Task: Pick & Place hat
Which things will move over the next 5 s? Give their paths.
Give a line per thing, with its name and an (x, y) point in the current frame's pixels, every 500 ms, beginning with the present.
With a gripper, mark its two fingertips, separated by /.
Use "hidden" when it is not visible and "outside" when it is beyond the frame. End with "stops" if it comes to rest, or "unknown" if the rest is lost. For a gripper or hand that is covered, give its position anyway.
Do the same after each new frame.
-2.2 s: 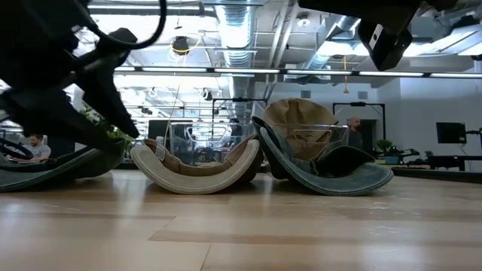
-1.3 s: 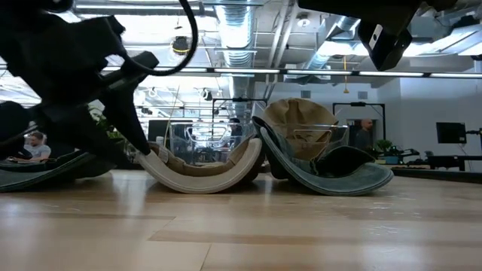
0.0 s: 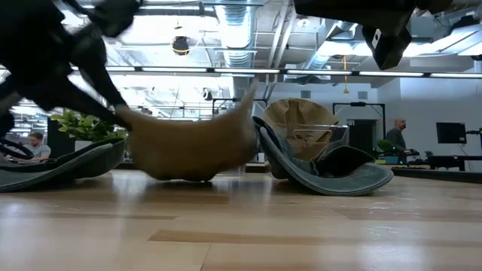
tan baseball cap: (190, 142) (191, 97) (192, 57) (199, 47) (200, 44) (200, 44) (202, 45) (204, 45) (205, 45) (207, 47) (216, 54)
robot's left gripper: (135, 125)/(134, 126) (120, 71)/(119, 72) (108, 65)/(107, 67) (109, 58)/(108, 60) (104, 54)/(104, 56) (104, 53)/(103, 56) (104, 52)/(103, 56) (104, 52)/(103, 56) (104, 52)/(103, 55) (104, 51)/(103, 55) (123, 57)/(122, 60)
robot's right gripper: (294, 7)/(294, 7) outside outside outside (259, 30)/(261, 46) (248, 58)/(255, 86) (247, 42)/(250, 72) (250, 53)/(254, 77) (256, 59)/(260, 83) (258, 63)/(262, 86) (258, 63)/(262, 85)

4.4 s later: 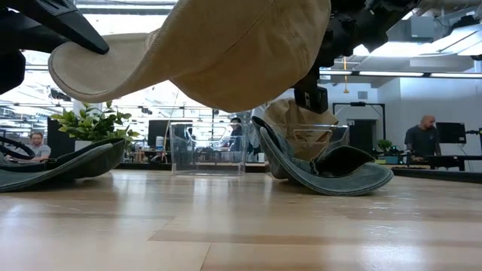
tan baseball cap: (205, 46) (214, 52) (224, 59) (224, 78) (231, 129) (243, 91) (280, 35) (310, 45) (308, 83) (306, 121) (304, 135)
robot's left gripper: (104, 52)/(103, 55) (116, 54)/(115, 57) (136, 62)/(135, 65) (137, 56)/(133, 65) (142, 45)/(129, 70) (127, 54)/(110, 67) (149, 55)/(139, 60) (190, 116)/(189, 120) (193, 137)/(195, 141) (211, 83)/(214, 83) (203, 71)/(206, 71)
robot's right gripper: (257, 63)/(261, 86) (258, 63)/(262, 85) (256, 69)/(260, 85) (256, 79)/(257, 81) (257, 78)/(257, 80) (261, 36)/(261, 37) outside (309, 10)/(309, 11) (301, 61)/(301, 61) (296, 101)/(296, 101) (294, 113)/(295, 113)

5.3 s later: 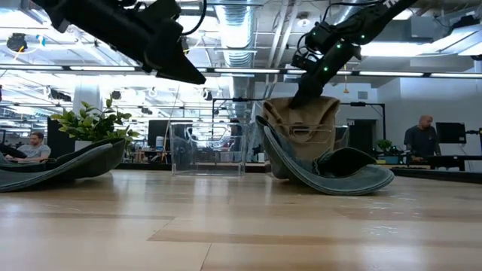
robot's right gripper: (289, 106)/(289, 106) (289, 107)/(290, 106) (291, 109)/(292, 108) (295, 90)/(297, 89) (297, 102)/(299, 100) (295, 108)/(297, 106) (299, 100)/(301, 98) (302, 96)/(304, 94) (303, 96)/(304, 94) (303, 90)/(306, 87) (319, 75)/(322, 78)

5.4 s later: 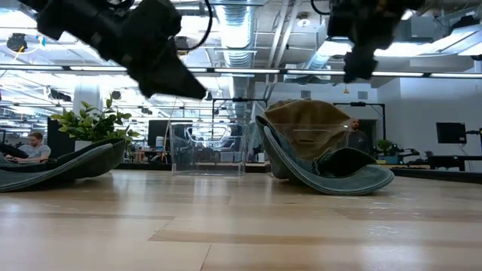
dark green baseball cap: (322, 163) (322, 163) (322, 163) (322, 163) (322, 163) (322, 163) (322, 163) (326, 159) (345, 148) (365, 137) (381, 127)
robot's left gripper: (204, 97)/(205, 94) (211, 109)/(215, 102) (263, 125)/(268, 116) (273, 121)/(278, 112) (266, 136)/(272, 128) (263, 144)/(273, 132) (266, 148)/(277, 134) (269, 148)/(272, 145) (255, 158)/(256, 158) (280, 95)/(280, 95) (278, 84)/(278, 83)
robot's right gripper: (349, 70)/(345, 81) (355, 82)/(355, 91) (401, 26)/(392, 50) (414, 16)/(399, 52) (416, 15)/(399, 52) (418, 14)/(401, 52) (414, 16)/(398, 54) (396, 25)/(385, 58) (365, 31)/(363, 56) outside outside

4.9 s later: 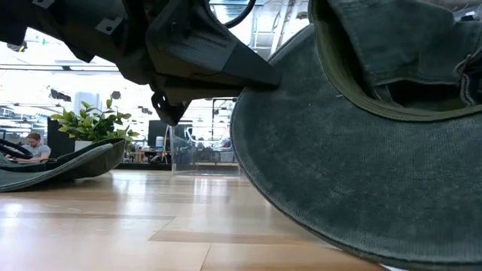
dark green baseball cap: (380, 128) (380, 126) (380, 126) (380, 126) (383, 126) (385, 126) (384, 124) (378, 78) (373, 21) (384, 37) (395, 53)
robot's left gripper: (278, 84)/(278, 83) (278, 79)/(279, 78) (278, 79)/(278, 78) (278, 80)/(278, 79) (285, 89)/(285, 88) (283, 86)/(283, 85) (283, 86)/(283, 85) (283, 62)/(283, 61) outside (271, 3)/outside (211, 7)/outside
robot's right gripper: outside (380, 65)/(380, 65) (404, 28)/(404, 28) outside outside (479, 10)/(476, 16) outside/(469, 33) (480, 16)/(463, 47) outside/(467, 4) outside outside

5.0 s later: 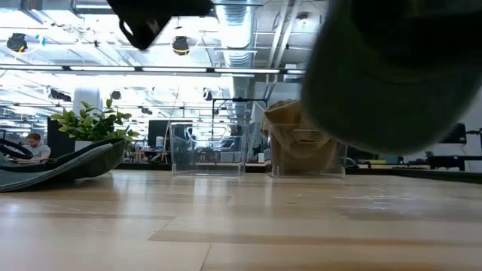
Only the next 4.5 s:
dark green baseball cap: (395, 53) (310, 45) (250, 54) (233, 85) (222, 103) (214, 119) (214, 128) (215, 131) stops
robot's left gripper: (211, 7)/outside outside (139, 34)/(135, 27) (144, 51)/(144, 46) (148, 55)/(149, 50) (152, 60)/(152, 55) stops
robot's right gripper: outside outside (262, 16)/(262, 16) (230, 60)/(231, 60) (227, 74)/(227, 75) (213, 98)/(213, 98) (221, 124)/(221, 124) (228, 125)/(228, 125) (223, 119)/(224, 118) (227, 118)/(228, 116)

